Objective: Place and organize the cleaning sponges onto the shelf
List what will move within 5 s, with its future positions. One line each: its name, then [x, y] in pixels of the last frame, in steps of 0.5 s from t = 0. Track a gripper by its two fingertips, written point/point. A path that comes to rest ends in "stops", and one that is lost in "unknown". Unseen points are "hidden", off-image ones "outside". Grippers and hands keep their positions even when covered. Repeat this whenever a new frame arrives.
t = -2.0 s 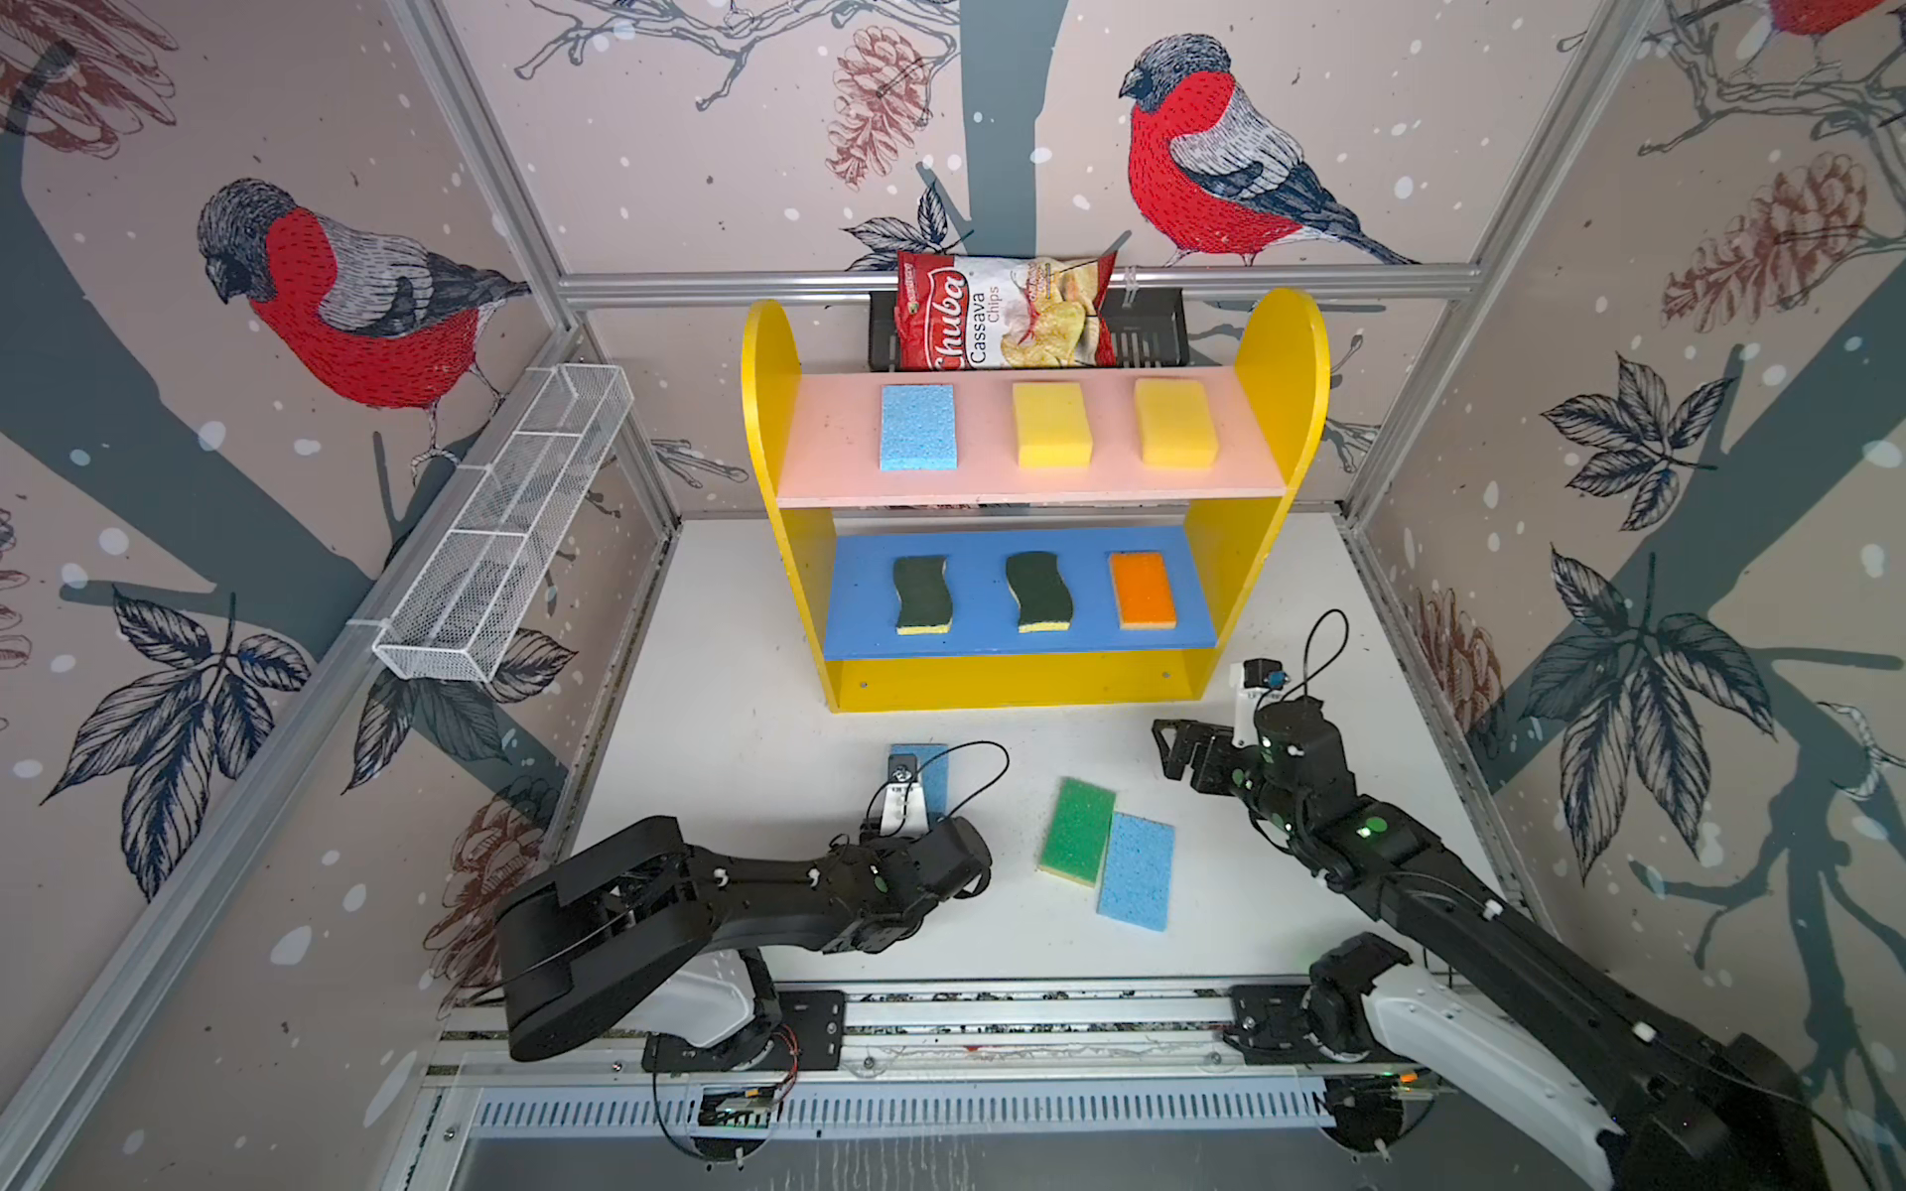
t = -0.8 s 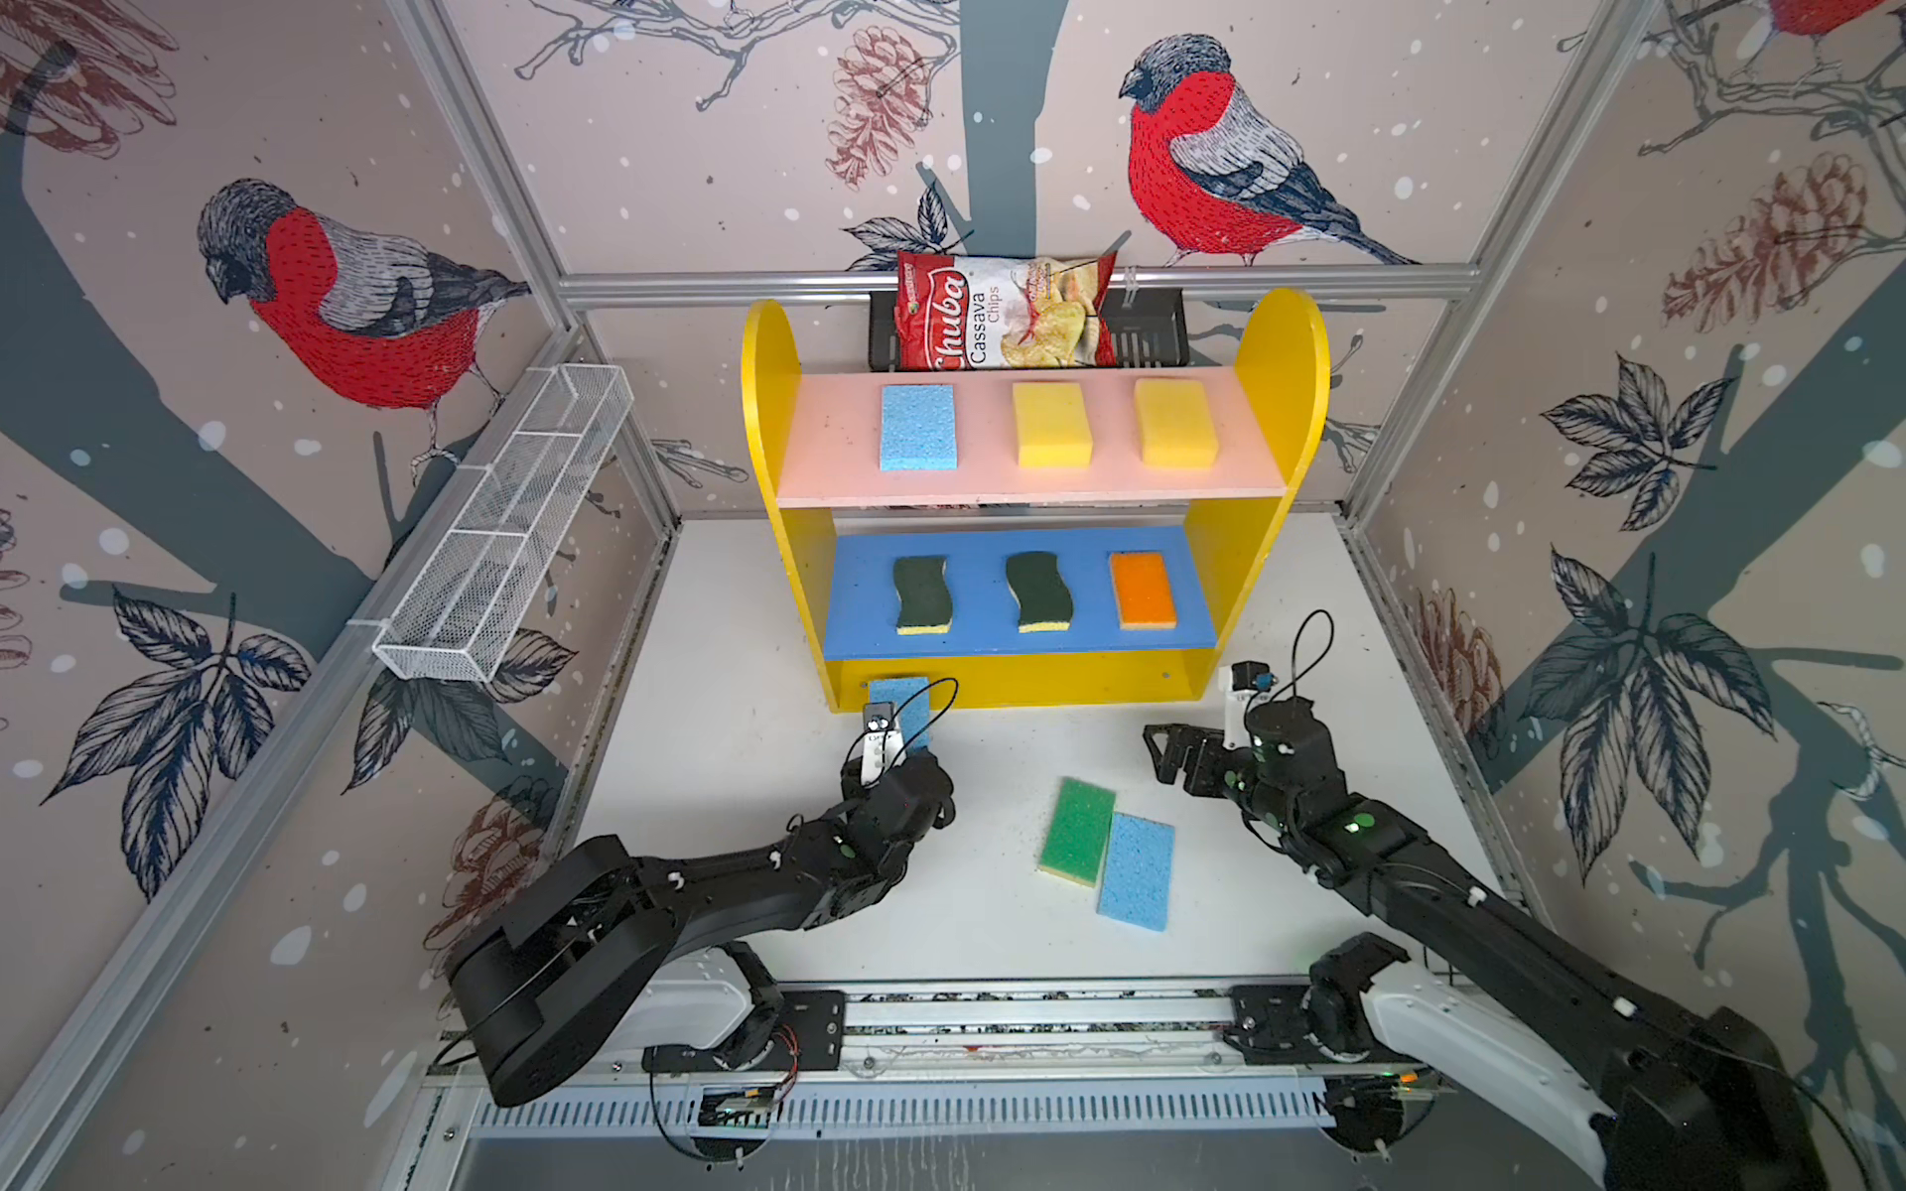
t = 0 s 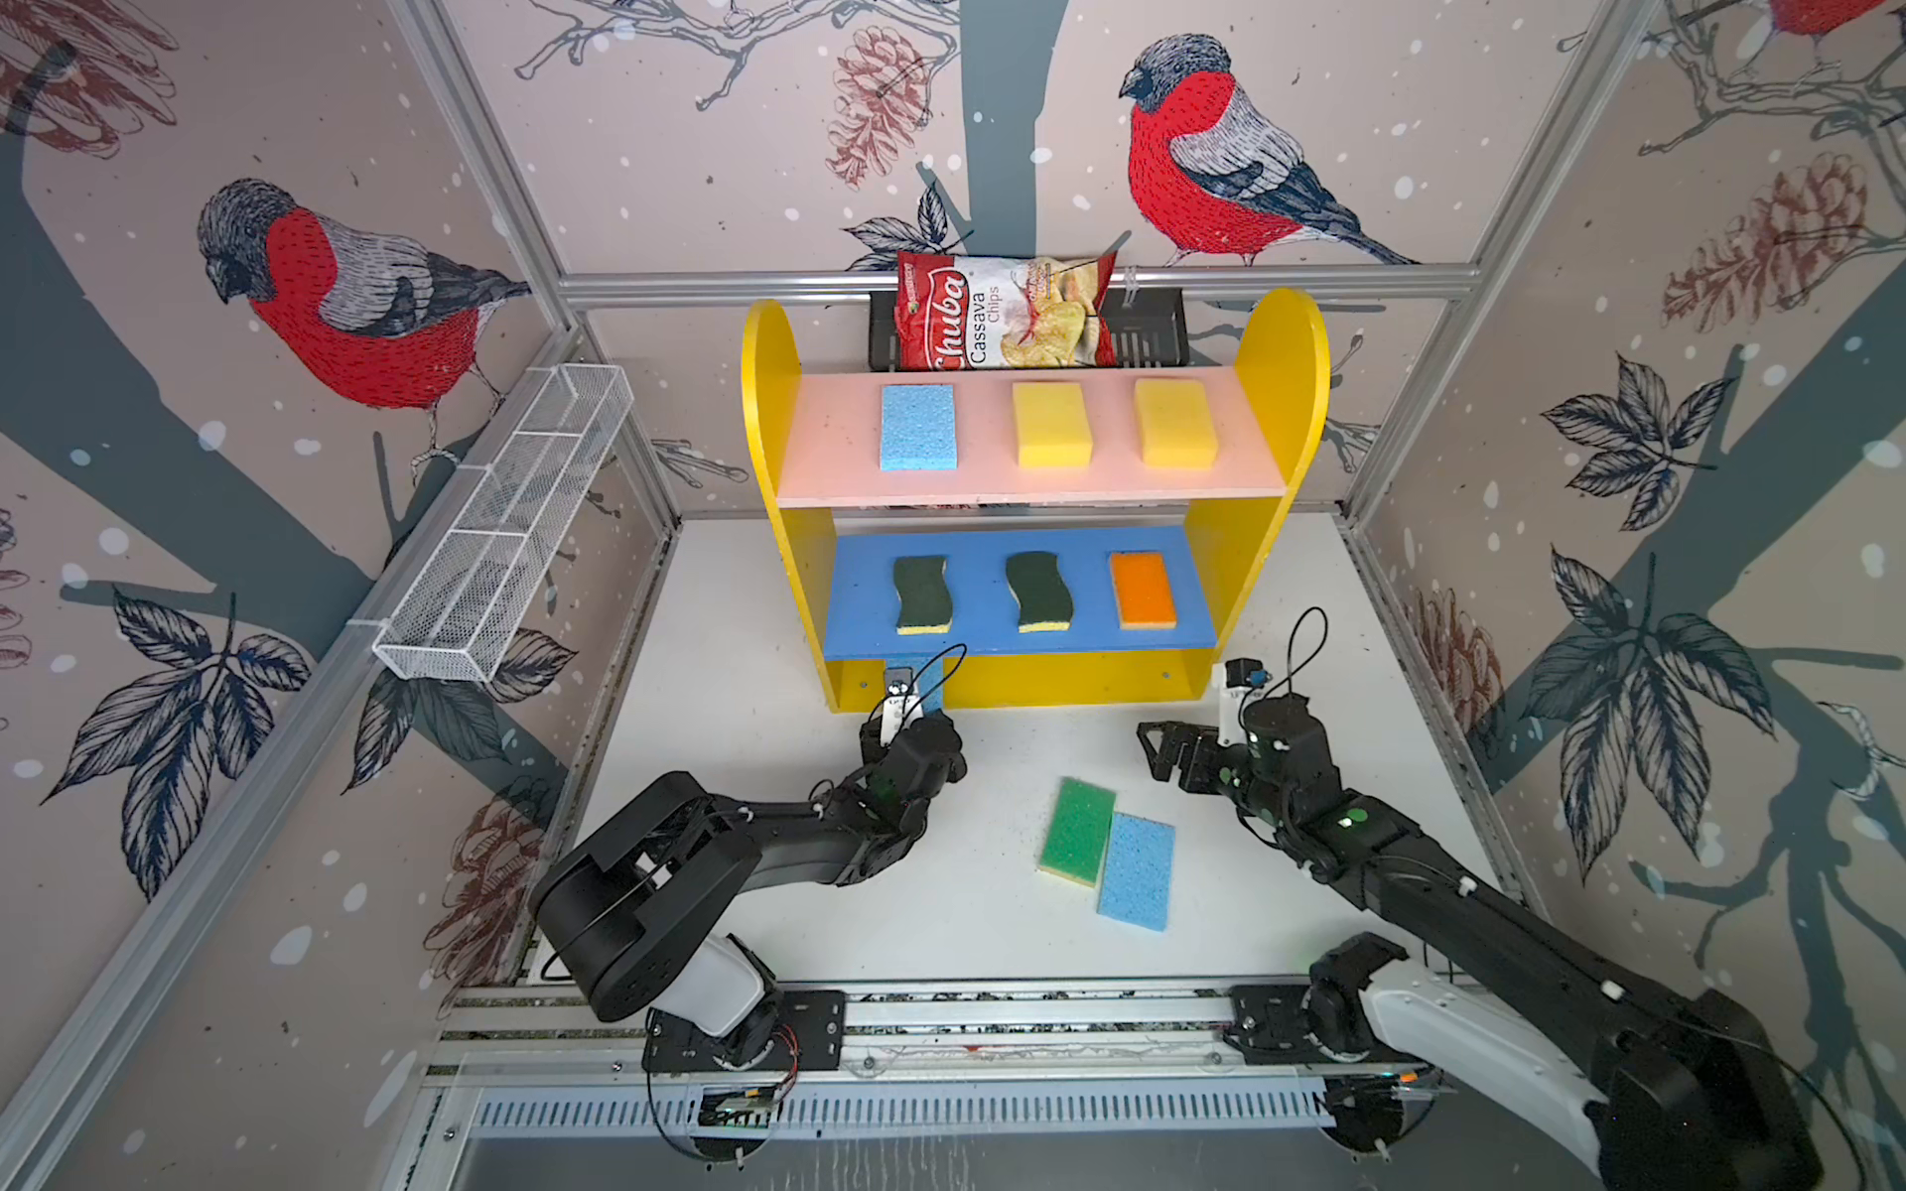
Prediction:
robot's left gripper: [890, 715]/[938, 713] [895, 702]/[940, 700] [894, 700]/[939, 697] [895, 687]/[940, 683] [893, 686]/[941, 681] [892, 684]/[941, 678] [890, 683]/[940, 676] [887, 683]/[939, 675] [887, 683]/[939, 675] [887, 682]/[941, 673] [888, 691]/[945, 688]

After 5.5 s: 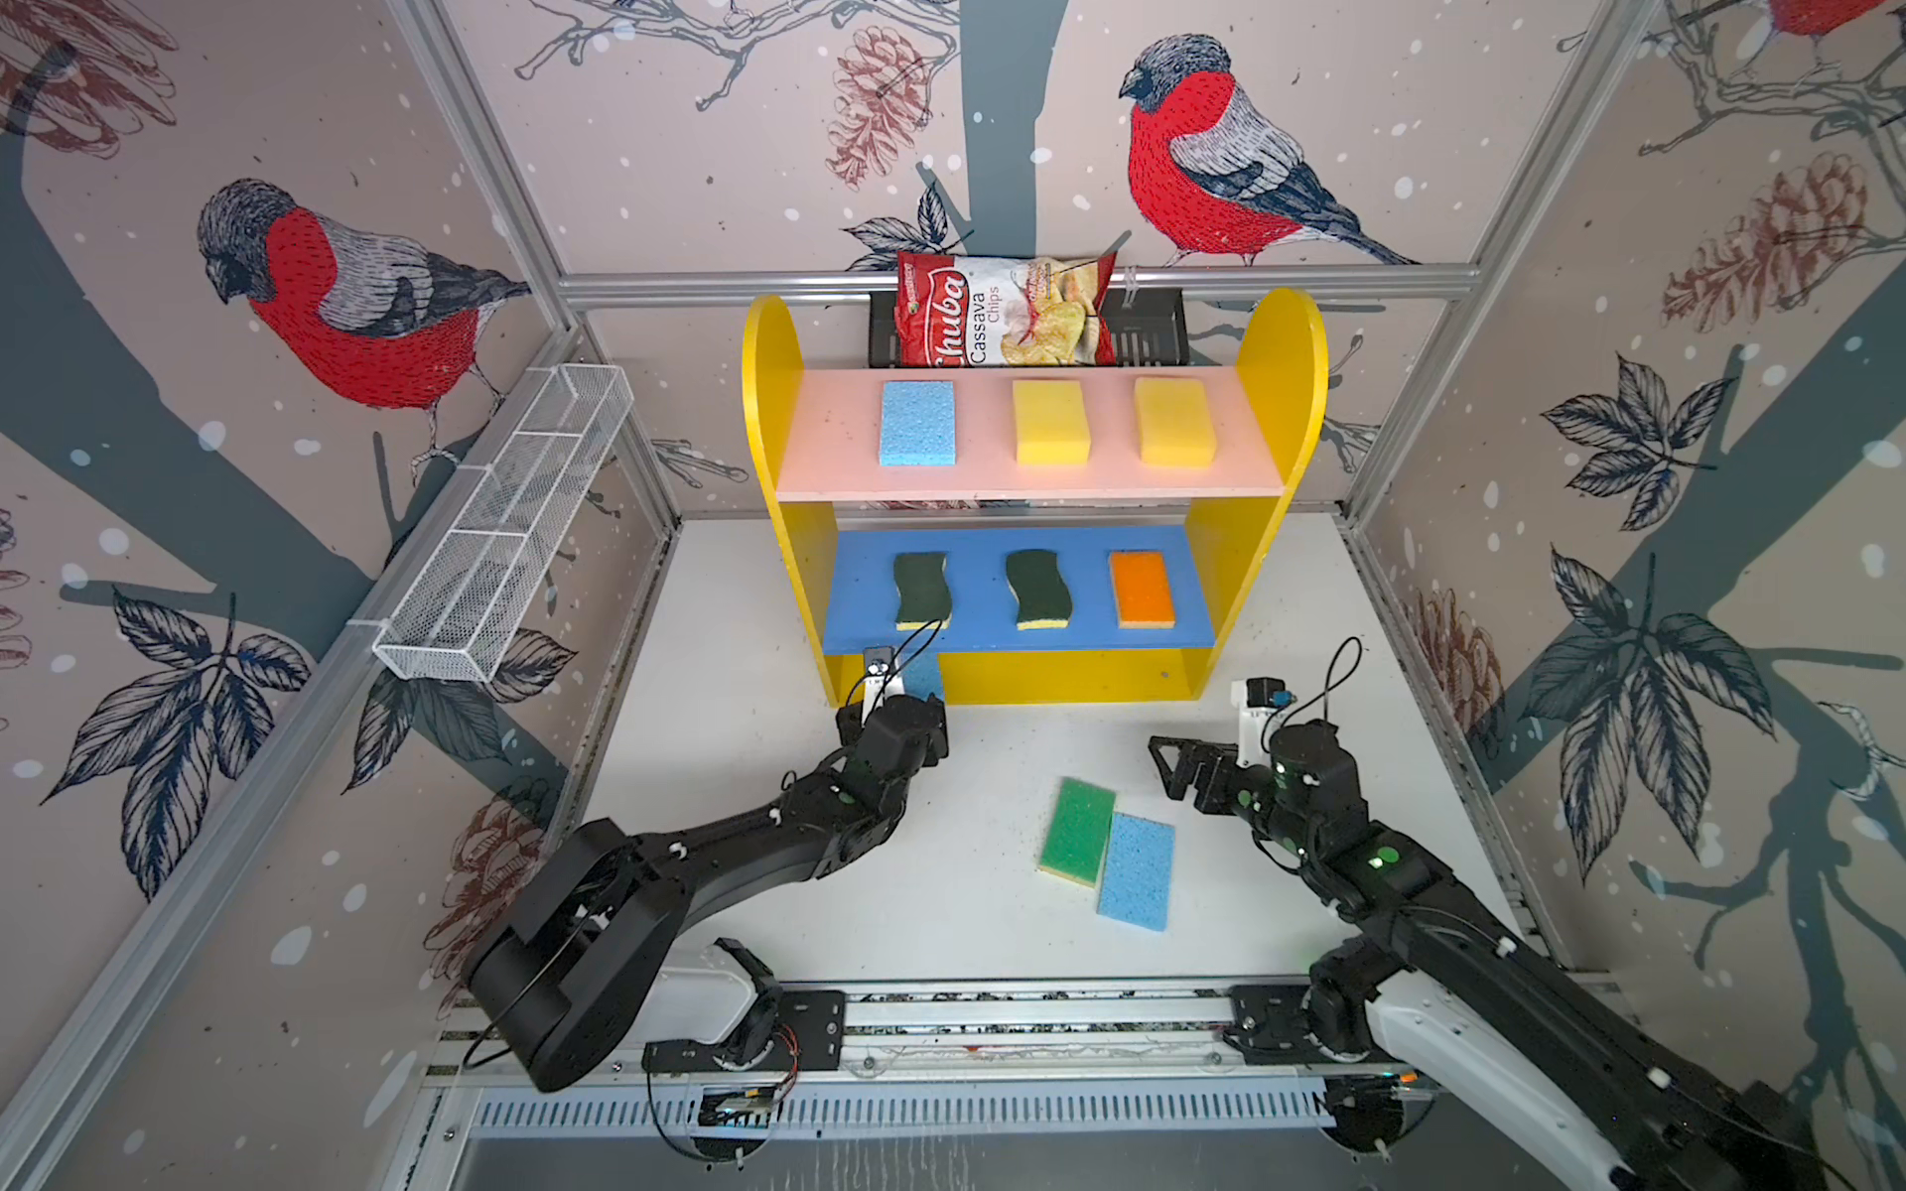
robot's left gripper: [872, 701]/[931, 697] [870, 758]/[905, 755] [888, 779]/[891, 778] [893, 777]/[895, 777] [897, 771]/[899, 770] [907, 765]/[907, 764] [918, 752]/[919, 750] [910, 743]/[911, 742] [909, 710]/[909, 710] stops

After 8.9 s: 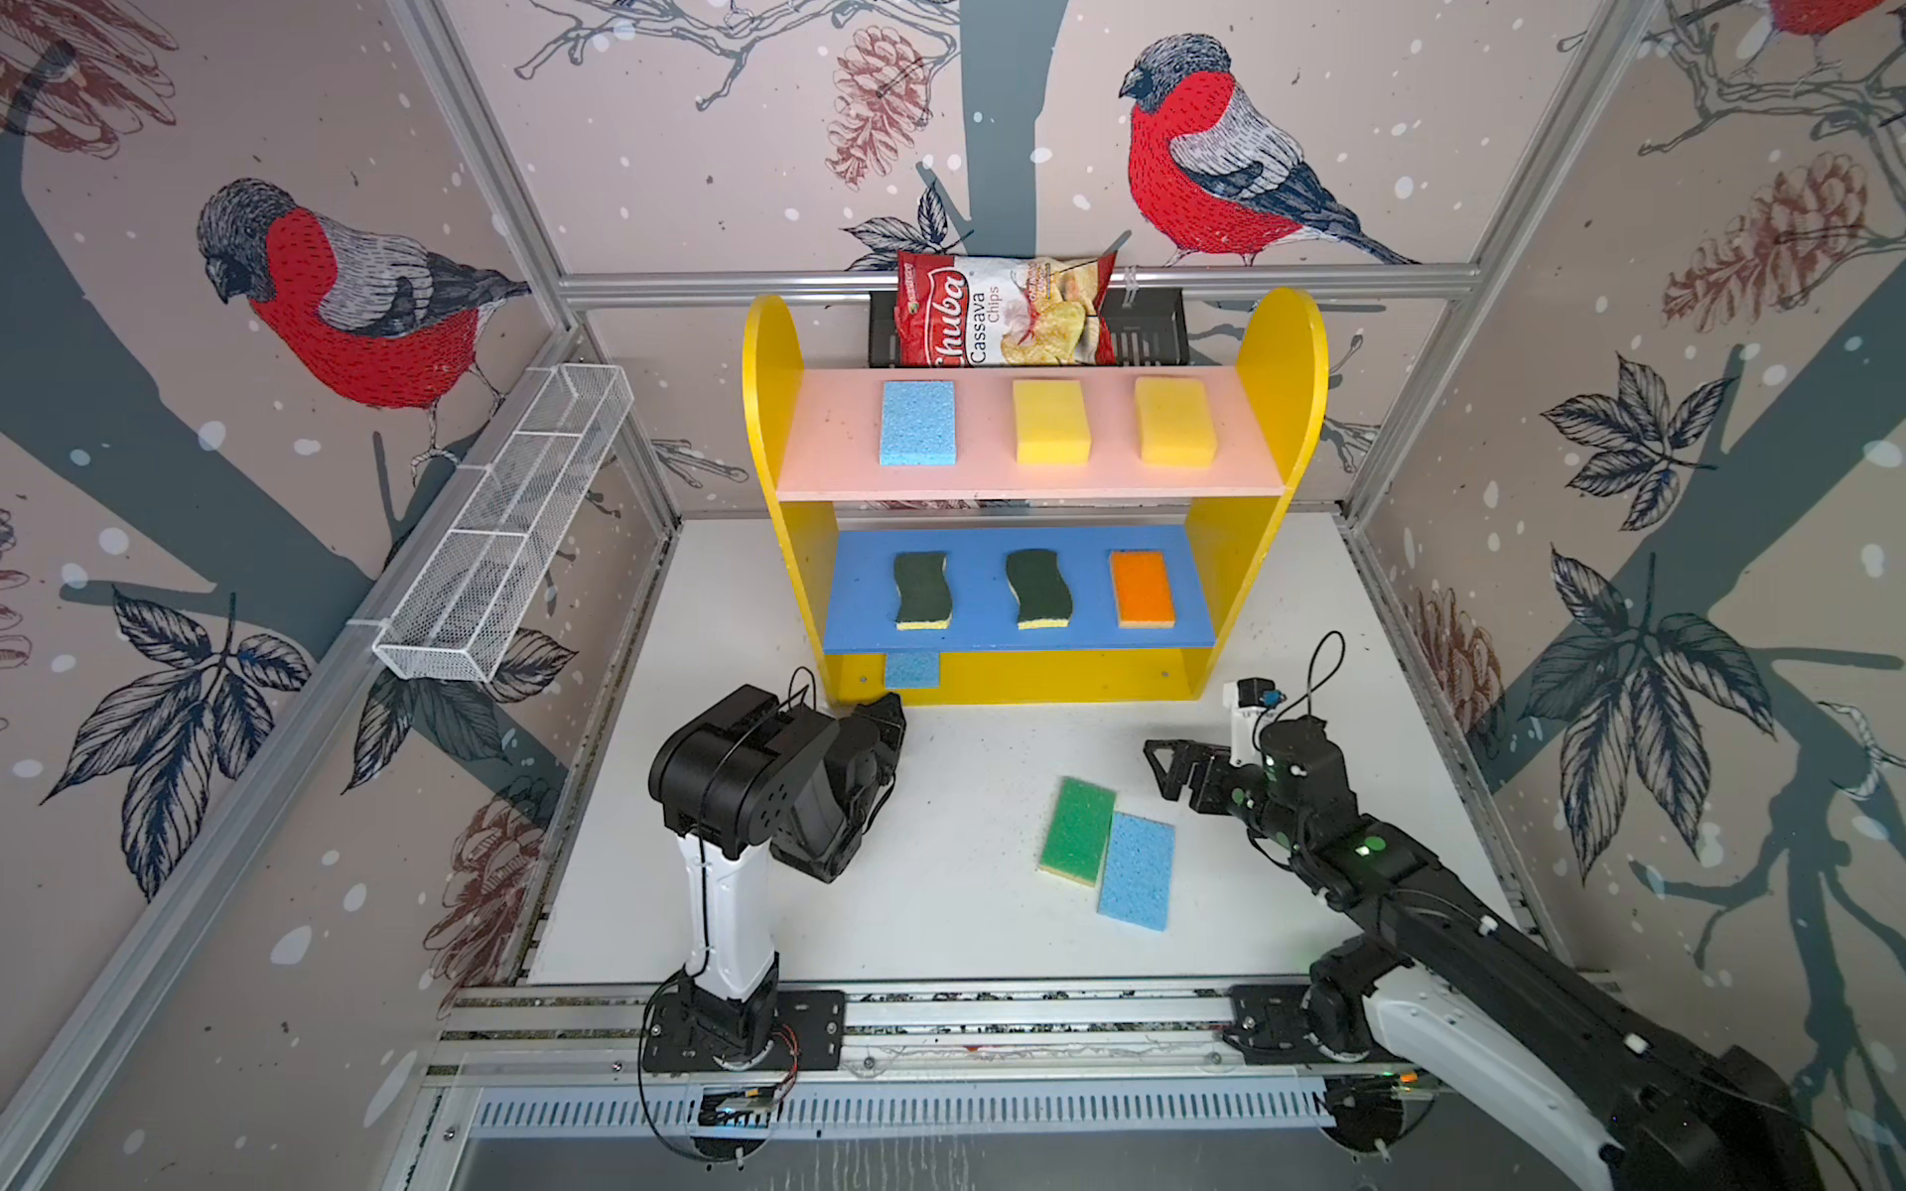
robot's left gripper: [893, 704]/[895, 697] [890, 717]/[896, 708] [880, 722]/[907, 710] [912, 749]/[966, 756] [963, 799]/[1030, 827] [1022, 830]/[1091, 865] [1043, 843]/[1111, 883] [1033, 842]/[1098, 879] [1034, 842]/[1094, 874] [1017, 844]/[1070, 873] [1016, 826]/[1076, 862]
robot's right gripper: [1146, 746]/[1205, 753] [1140, 755]/[1200, 766] [1137, 751]/[1200, 768] [1150, 745]/[1214, 763] [1159, 746]/[1224, 764] [1170, 749]/[1236, 768] stops

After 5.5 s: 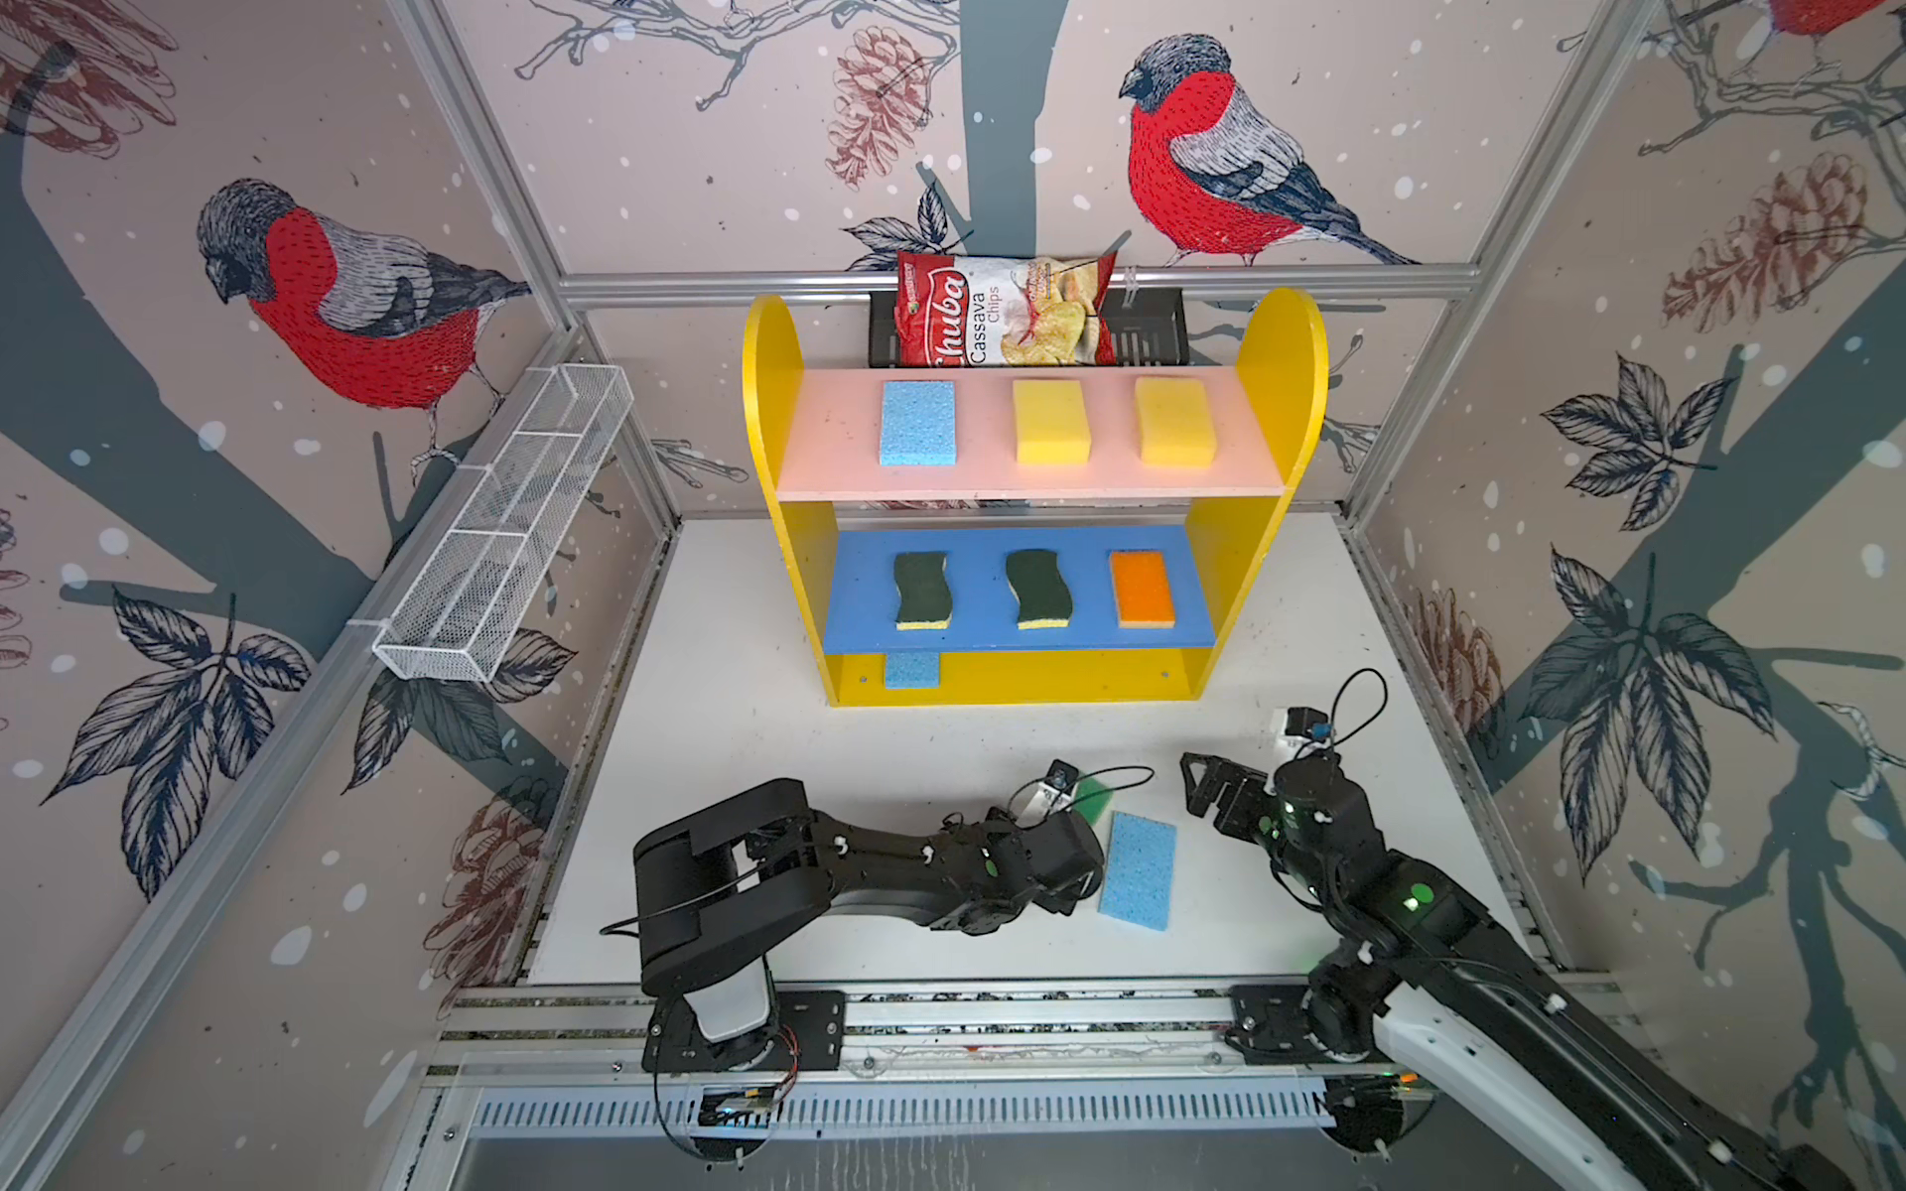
green and yellow sponge: [1069, 825] [1065, 821] [1064, 818] [1064, 815] [1052, 807] [1043, 779] [1033, 751] [1025, 726] [1030, 694] [1030, 673] [1030, 670]
robot's left gripper: [1019, 832]/[1077, 864] [1017, 831]/[1073, 862] [1020, 829]/[1078, 865] [1033, 828]/[1076, 857] [1017, 827]/[1057, 849] [1000, 794]/[1043, 803] [999, 770]/[1042, 772] [1007, 750]/[1049, 750] [1011, 718]/[1053, 717] [1011, 701]/[1052, 699] [1011, 692]/[1052, 690]

